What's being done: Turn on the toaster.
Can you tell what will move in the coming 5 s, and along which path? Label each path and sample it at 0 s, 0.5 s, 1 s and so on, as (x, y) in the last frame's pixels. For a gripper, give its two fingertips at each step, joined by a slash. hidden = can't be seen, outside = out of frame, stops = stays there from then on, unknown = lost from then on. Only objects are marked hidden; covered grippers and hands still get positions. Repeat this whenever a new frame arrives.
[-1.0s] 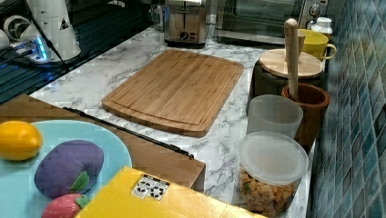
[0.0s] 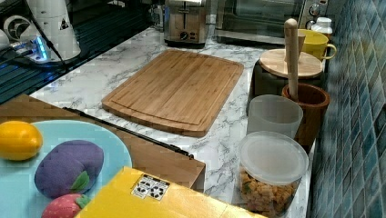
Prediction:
black toaster lever: (183, 11) (183, 11) (183, 11) (183, 11) (183, 11) (183, 12) (183, 13) (183, 14) (184, 21) (184, 25) (184, 25)
robot gripper: outside outside outside outside outside outside outside (182, 13)/(186, 13) (183, 19)/(186, 19) (183, 23)/(186, 23) (183, 23)/(186, 23)

